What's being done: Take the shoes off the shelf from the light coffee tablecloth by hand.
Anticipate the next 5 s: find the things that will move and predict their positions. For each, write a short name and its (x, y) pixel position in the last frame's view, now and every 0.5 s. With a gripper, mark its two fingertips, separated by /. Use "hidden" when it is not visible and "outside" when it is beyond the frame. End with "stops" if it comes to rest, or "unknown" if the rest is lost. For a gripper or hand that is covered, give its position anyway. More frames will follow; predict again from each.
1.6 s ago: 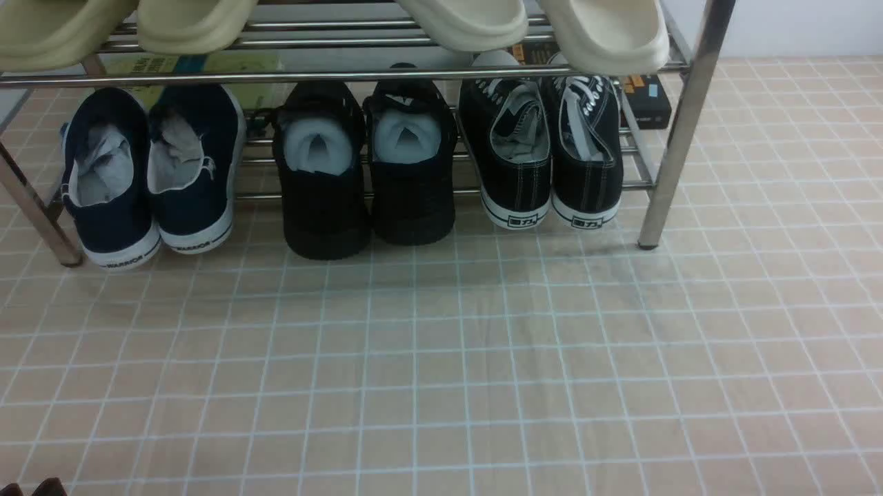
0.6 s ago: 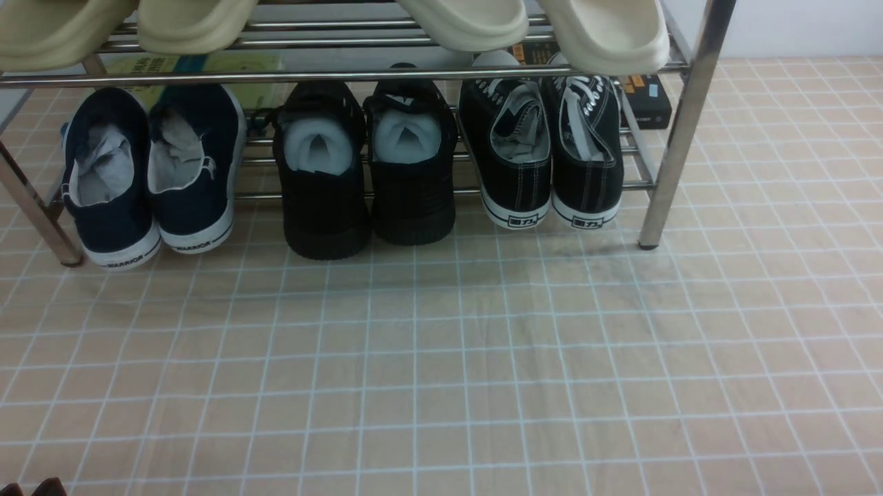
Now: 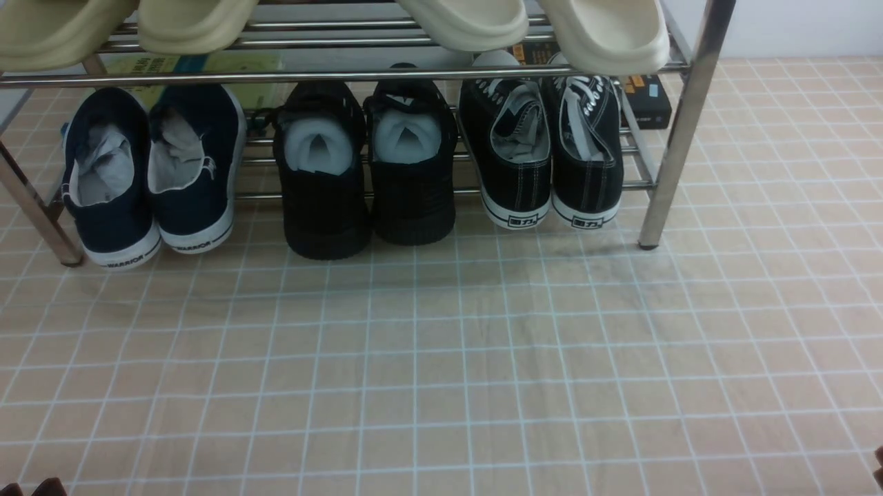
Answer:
black canvas sneaker: (506, 143) (506, 143) (506, 143) (506, 143) (506, 143) (513, 191) (523, 271) (533, 351) (553, 316) (533, 303) (521, 329)
robot's right gripper: outside outside (735, 394)/(739, 394) (520, 217)/(562, 205) (468, 161)/(507, 146) (490, 166)/(491, 165) (537, 165)/(539, 165) (529, 288)/(532, 286) (551, 313)/(553, 311) (508, 305)/(511, 303) (474, 312)/(512, 293)

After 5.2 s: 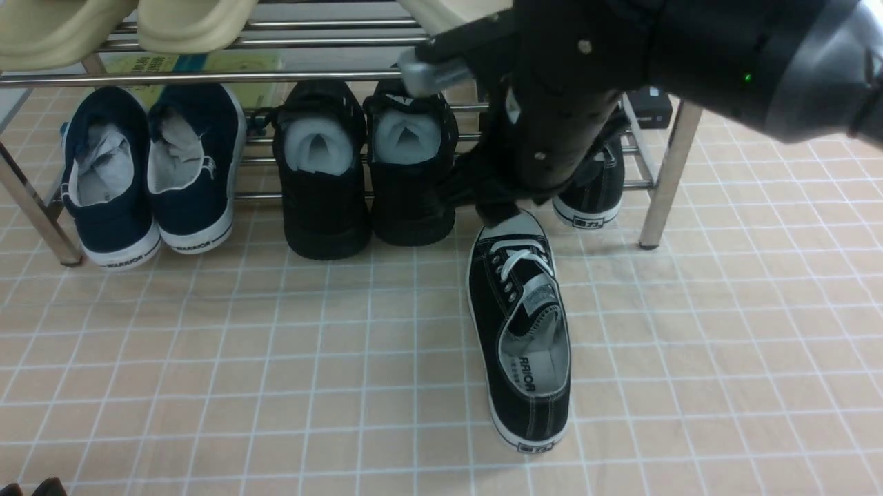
black canvas sneaker: (584, 143) (584, 143) (597, 154) (637, 191) (672, 253) (637, 276) (629, 279) (626, 295) (613, 307) (602, 313) (600, 320)
robot's right gripper: (489, 214)/(536, 193) (558, 145)/(600, 134) (561, 150)/(563, 150) (643, 148)/(645, 148) (679, 267)/(681, 266) (628, 228)/(631, 228) (615, 281)/(618, 280) (643, 290)/(647, 288) (595, 339)/(600, 338) (564, 342)/(597, 333) (563, 261)/(617, 247)

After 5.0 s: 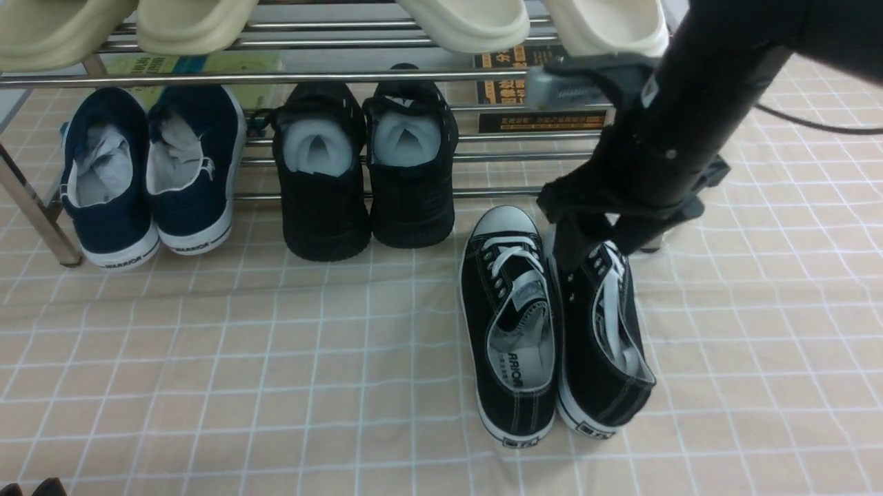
robot's right gripper: (563, 261)/(617, 247) (734, 207)/(772, 191) outside outside (874, 389)/(876, 388) outside outside outside stops

